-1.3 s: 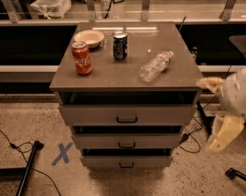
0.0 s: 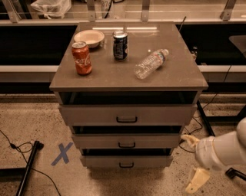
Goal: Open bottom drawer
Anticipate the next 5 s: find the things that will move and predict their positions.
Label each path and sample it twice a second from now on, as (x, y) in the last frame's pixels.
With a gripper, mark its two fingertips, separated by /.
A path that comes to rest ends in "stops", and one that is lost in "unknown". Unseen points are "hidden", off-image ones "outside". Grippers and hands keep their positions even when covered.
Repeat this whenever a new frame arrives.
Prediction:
robot gripper: (182, 137)/(188, 191) (177, 140)/(182, 193) (173, 144)/(176, 194) (159, 156)/(165, 194) (151, 166)/(157, 194) (147, 170)/(151, 194) (146, 167)/(149, 194) (145, 161)/(146, 194) (145, 154)/(145, 189) (145, 152)/(146, 186) (146, 151)/(147, 184)

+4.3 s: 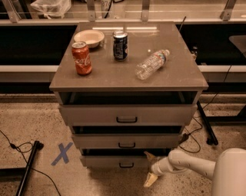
gray drawer with black handle: (126, 159) (126, 159) (126, 159) (126, 159) (126, 159) (126, 162) (126, 164) (126, 167) stops
robot gripper: (145, 152)/(145, 186) (146, 152)/(147, 185) (148, 150)/(148, 183) (147, 152)/(148, 181) (146, 154)/(148, 181) (146, 159)/(149, 185) (148, 164)/(150, 188) (152, 170)/(154, 194) (154, 171)/(157, 194) (154, 165)/(158, 194) (152, 154)/(155, 191)

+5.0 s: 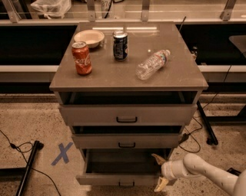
gray drawer with black handle: (126, 168) (126, 168) (126, 168) (126, 168) (126, 168) (126, 171) (126, 172) (126, 173) (126, 176) stops
robot gripper: (152, 154)/(155, 191) (149, 157)/(151, 177) (146, 160)/(146, 162) (145, 161)/(145, 164) (143, 166)/(144, 168) (144, 171)/(145, 173) (144, 172)/(145, 175) (145, 179)/(146, 182) (146, 188)/(146, 190) (146, 186)/(147, 189) (149, 183)/(150, 185)

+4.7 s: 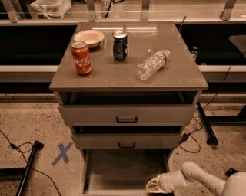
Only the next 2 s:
robot gripper: (146, 186)/(147, 188) (150, 182)/(151, 184) (156, 180)/(157, 183) (162, 176)/(163, 186) (164, 162)/(166, 194)

